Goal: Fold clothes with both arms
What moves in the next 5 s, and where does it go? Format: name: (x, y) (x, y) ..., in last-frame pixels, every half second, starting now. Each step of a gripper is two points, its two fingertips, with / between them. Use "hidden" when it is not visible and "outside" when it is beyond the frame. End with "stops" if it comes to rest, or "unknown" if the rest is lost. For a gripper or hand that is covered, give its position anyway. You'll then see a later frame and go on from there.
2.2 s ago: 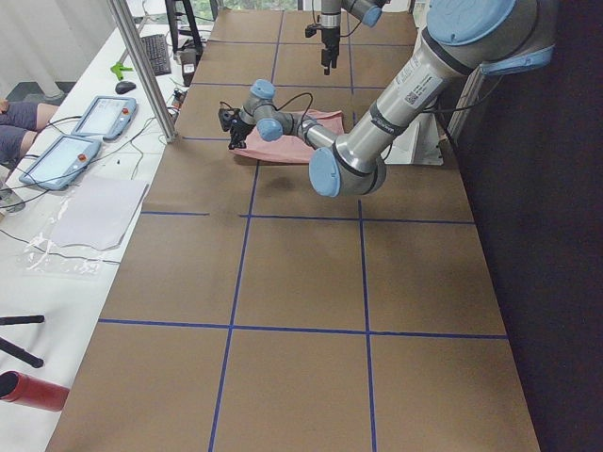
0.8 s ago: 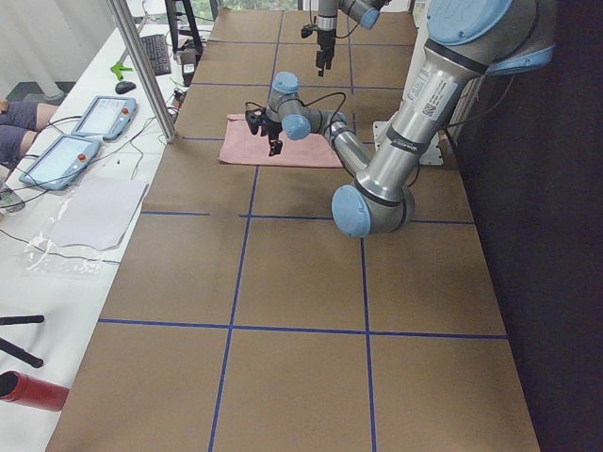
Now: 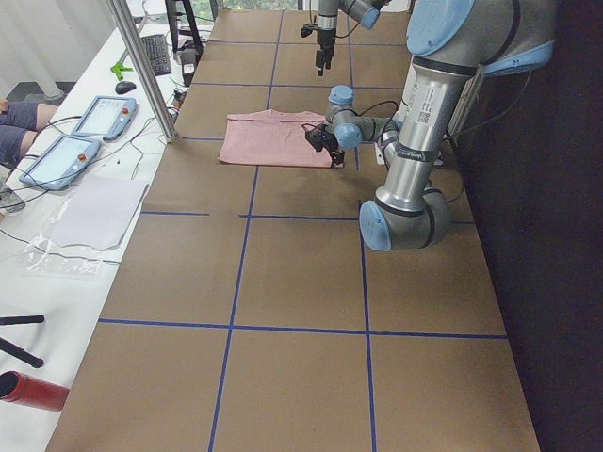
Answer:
robot's left gripper: (340, 168)/(326, 155) (346, 169)/(332, 157) (345, 169)/(332, 158) (342, 168)/(334, 160) (338, 163)/(337, 163) (336, 156)/(336, 156) stops
robot's right gripper: (320, 77)/(327, 70) (319, 78)/(326, 72) (319, 78)/(326, 72) (319, 77)/(325, 71) (318, 78)/(325, 72) (315, 86)/(323, 79) (318, 105)/(328, 97) (324, 120)/(333, 110) (326, 124)/(335, 113) stops

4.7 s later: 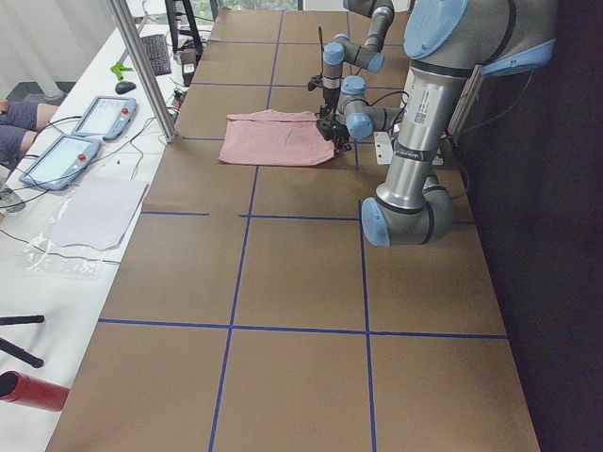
pink shirt: (280, 138) (280, 138) (280, 138) (280, 138) (281, 137) (284, 137) (289, 138) (294, 139) (291, 140) (283, 141) (276, 141)
robot's left gripper: (336, 154)/(336, 154) (336, 154)/(336, 154) (336, 155)/(336, 155) (336, 155)/(336, 155) (337, 154)/(337, 153) (346, 148)/(346, 148) (361, 144)/(360, 144) (343, 137)/(342, 137) (318, 144)/(317, 143) (304, 142)/(304, 141) (258, 155)/(257, 154)
robot's right gripper: (326, 125)/(335, 115) (327, 125)/(334, 116) (329, 124)/(332, 120) (330, 122)/(331, 122) (329, 120)/(330, 119) (333, 112)/(334, 111) (345, 110)/(346, 110) (329, 109)/(329, 109) (305, 110)/(305, 109) (295, 110)/(295, 110) (259, 113)/(259, 113)

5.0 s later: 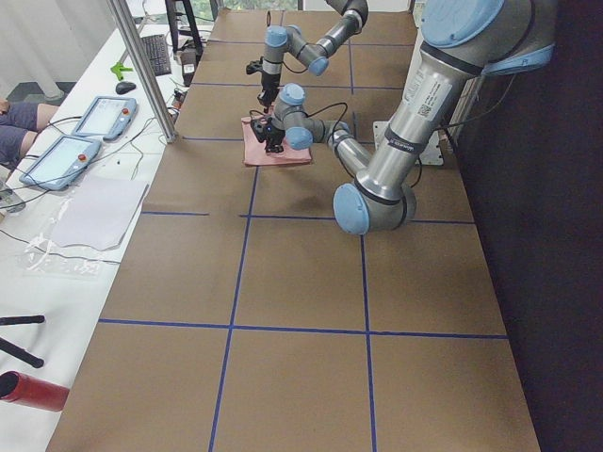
pink shirt: (276, 141) (264, 133) stops
robot's left gripper: (258, 155)/(257, 154) (237, 167)/(231, 150) (233, 170)/(227, 149) (218, 198)/(220, 175) (218, 247)/(230, 222) (228, 295)/(245, 267) (238, 321)/(253, 291) (244, 321)/(258, 290) stops
robot's right gripper: (259, 113)/(259, 113) (234, 107)/(243, 103) (223, 87)/(234, 80) (240, 52)/(244, 43) (273, 16)/(272, 6) (293, 5)/outside (296, 5)/outside (300, 7)/(300, 1) (297, 8)/(298, 1) (294, 11)/(295, 4) (292, 10)/(293, 3)

